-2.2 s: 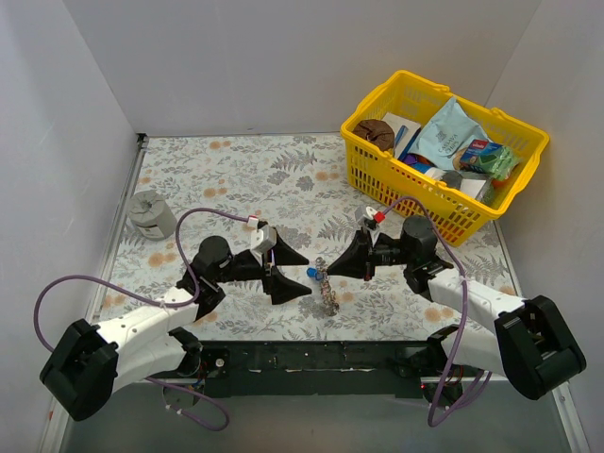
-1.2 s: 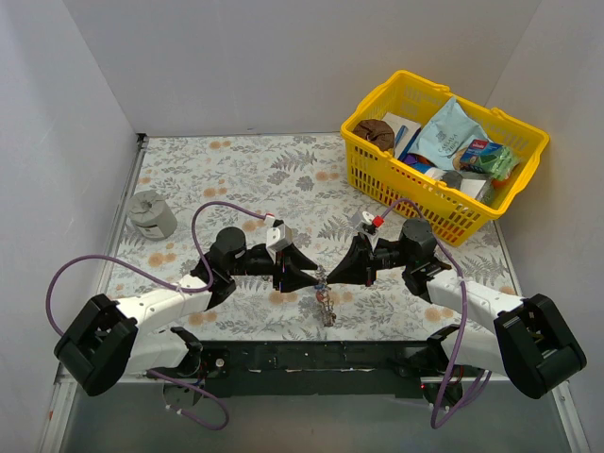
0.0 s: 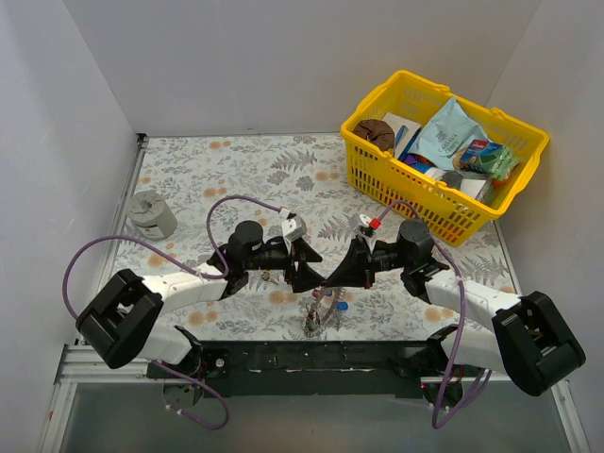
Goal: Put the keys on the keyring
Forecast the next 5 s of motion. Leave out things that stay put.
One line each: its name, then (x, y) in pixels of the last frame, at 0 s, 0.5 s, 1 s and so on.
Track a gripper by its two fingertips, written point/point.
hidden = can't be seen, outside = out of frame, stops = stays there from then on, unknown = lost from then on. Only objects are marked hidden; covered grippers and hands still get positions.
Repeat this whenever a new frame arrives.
large metal keyring: (321, 308) (332, 301) (324, 290) (321, 296) (322, 294) (324, 300) stops
key with blue tag: (340, 306) (314, 294) hidden (321, 286) (319, 285) (320, 288) (320, 291) stops
robot's left gripper: (322, 260)/(329, 282) (314, 253)/(322, 280) (311, 259)/(313, 287) (315, 274)/(315, 296) (317, 277)/(316, 294) (317, 279)/(317, 292) (318, 281)/(317, 291) (316, 286)/(316, 293) (319, 280)/(319, 286) (315, 269)/(316, 279) (319, 275)/(320, 283)

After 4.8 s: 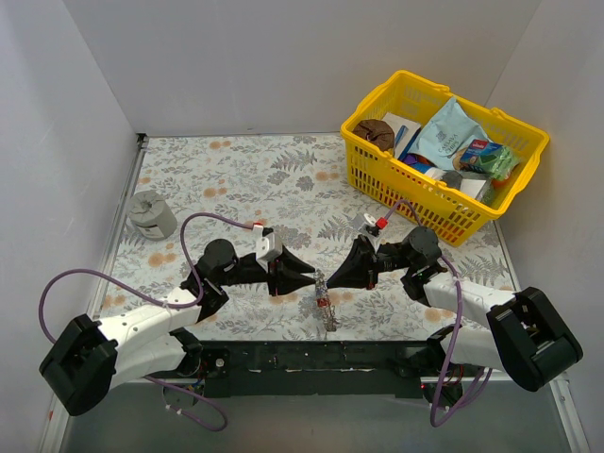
large metal keyring: (325, 300) (327, 302) (325, 301) (325, 303) (329, 303) (331, 300) (333, 302) (333, 298) (331, 296) (329, 295) (326, 287)
robot's left gripper: (315, 270)/(316, 280) (321, 273)/(323, 283) (318, 269)/(321, 280) (321, 271)/(323, 281) (321, 275)/(322, 282) (323, 278)/(324, 282) (326, 278)/(327, 282) (327, 276)/(328, 278) (327, 274)/(327, 276) (325, 273)/(327, 278) (314, 250)/(321, 267)

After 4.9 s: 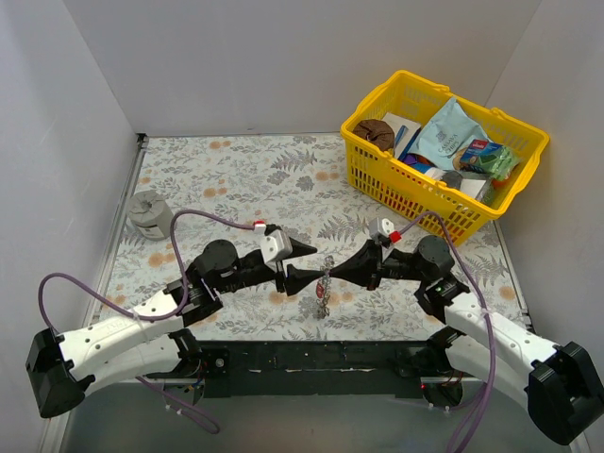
large metal keyring: (326, 286) (329, 291) (333, 295) (333, 295) (329, 292) (329, 292) (328, 292) (328, 291) (330, 290) (326, 287) (318, 286)
key with blue tag: (326, 278) (326, 283) (321, 286) (314, 286) (323, 281) (329, 280) (330, 281) (322, 283) hidden (318, 281) hidden
robot's left gripper: (317, 250)/(325, 270) (317, 258)/(319, 270) (324, 272)/(324, 276) (322, 267)/(322, 274) (324, 268)/(324, 274) (325, 268)/(326, 272) (324, 272)/(325, 282) (329, 274)/(329, 281) (331, 273)/(331, 276) (328, 272)/(329, 274) (319, 269)/(320, 272)
robot's right gripper: (329, 271)/(329, 271) (333, 274)/(333, 274) (333, 278)/(333, 278) (333, 275)/(333, 275) (332, 273)/(332, 273) (332, 274)/(332, 274) (332, 272)/(332, 272) (333, 270)/(333, 270) (333, 270)/(333, 270) (331, 277)/(330, 262) (333, 283)/(333, 250)

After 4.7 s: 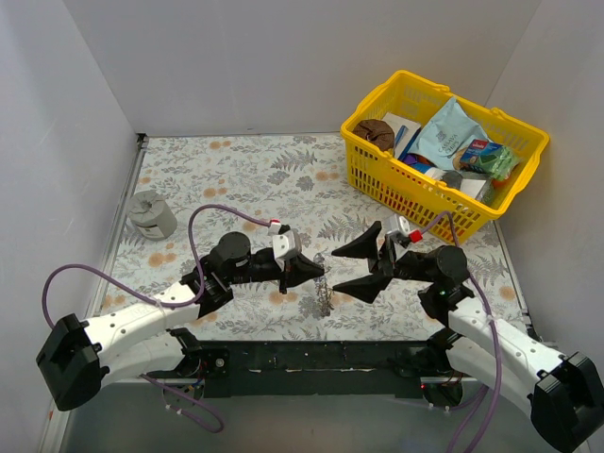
large metal keyring: (322, 285) (315, 286) (309, 277) (289, 249) (247, 230) (228, 218) (212, 202) (203, 203) (206, 205) (205, 207) (226, 217)
key with blue tag: (318, 281) hidden hidden hidden (216, 226) (216, 224) hidden (183, 220) (188, 221) hidden (210, 224)
key with red tag: hidden hidden hidden (284, 245) (243, 232) (227, 220) (210, 202) (201, 202) (199, 204) (203, 207) (222, 220)
key with yellow tag: hidden hidden hidden (267, 269) (267, 269) (267, 269) (267, 269) hidden (276, 276) (280, 278) (301, 263)
robot's left gripper: (324, 270)/(324, 272) (315, 271)/(316, 274) (309, 262)/(309, 264) (283, 230)/(285, 232) (232, 208)/(233, 209) (214, 199)/(215, 199) (201, 183)/(203, 183) (187, 179)/(189, 179) (188, 181)/(190, 181) (189, 184)/(191, 184) (211, 194)/(213, 195)
robot's right gripper: (333, 285)/(331, 253) (333, 282)/(333, 250) (330, 278)/(331, 247) (327, 274)/(331, 246) (322, 262)/(333, 241) (308, 250)/(323, 234) (271, 253)/(280, 244) (258, 277)/(267, 267) (260, 270)/(263, 266) (269, 268)/(269, 268) (303, 252)/(303, 252)

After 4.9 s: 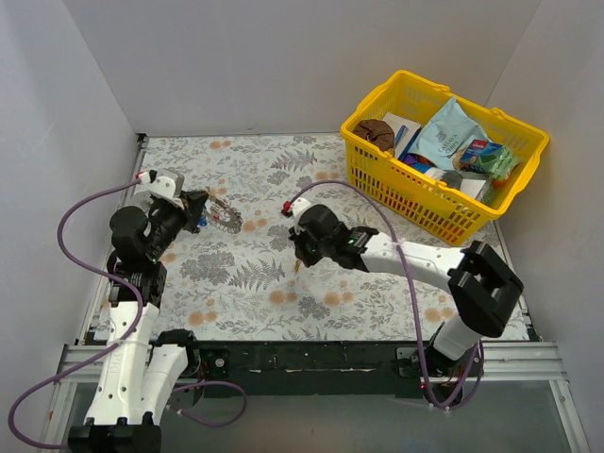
large metal keyring: (221, 213) (258, 240) (296, 267) (290, 261) stops
key with blue tag: (203, 222) (253, 237) (296, 256) (288, 258) (279, 256) (275, 257) (275, 256) hidden (281, 256) stops
key with red tag: (216, 216) (255, 241) (294, 270) (284, 269) (286, 264) stops
key with yellow tag: (297, 264) (322, 252) (331, 257) (329, 257) (328, 274) (327, 284) (327, 284) (327, 284) (330, 291) stops
robot's left gripper: (206, 192)/(208, 193) (254, 217)/(255, 219) (293, 249)/(294, 251) (289, 248)/(290, 250) (283, 243)/(284, 245) stops
robot's right gripper: (297, 254)/(297, 254) (319, 242)/(319, 242) (328, 246)/(328, 246) (326, 244)/(326, 244) (332, 273)/(332, 273) (324, 269)/(337, 262) (331, 285)/(343, 277) (333, 288)/(342, 278) (330, 283)/(332, 282) (326, 282)/(331, 278) (329, 282)/(336, 275)

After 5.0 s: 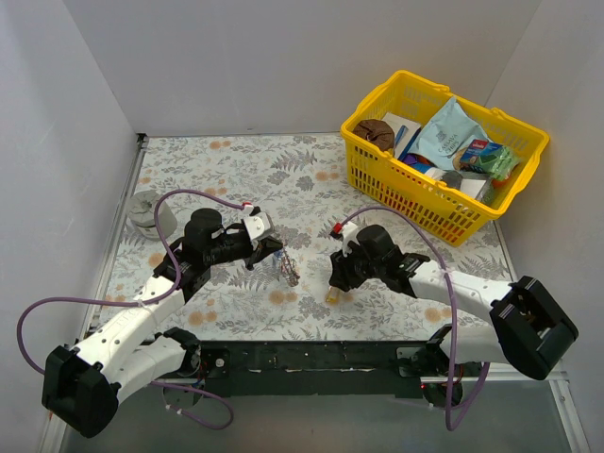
large metal keyring: (287, 260) (288, 261) (288, 261) (287, 261) (291, 275) stops
key with blue tag: (278, 256) (277, 258) (277, 258) (279, 258) (285, 268) stops
key with red tag: (287, 263) (288, 264) (288, 264) (287, 266) (290, 277) (290, 278) (290, 279) (289, 279) (286, 279) (288, 277) (293, 277)
key with yellow tag: (332, 294) (332, 294) (328, 289) hidden (325, 268) (314, 267) (303, 269) (293, 271) stops
robot's left gripper: (282, 244)/(283, 246) (282, 244)/(283, 246) (282, 244)/(283, 246) (283, 246)/(284, 248) (287, 256)/(288, 258) stops
robot's right gripper: (329, 282)/(337, 276) (335, 292)/(340, 288) (336, 289)/(336, 289) (334, 276)/(334, 276) (328, 261)/(328, 261) (317, 252)/(317, 252) (302, 265)/(302, 265) (292, 264)/(292, 264) (292, 260)/(292, 260) (295, 258)/(295, 258) (296, 256)/(296, 256)

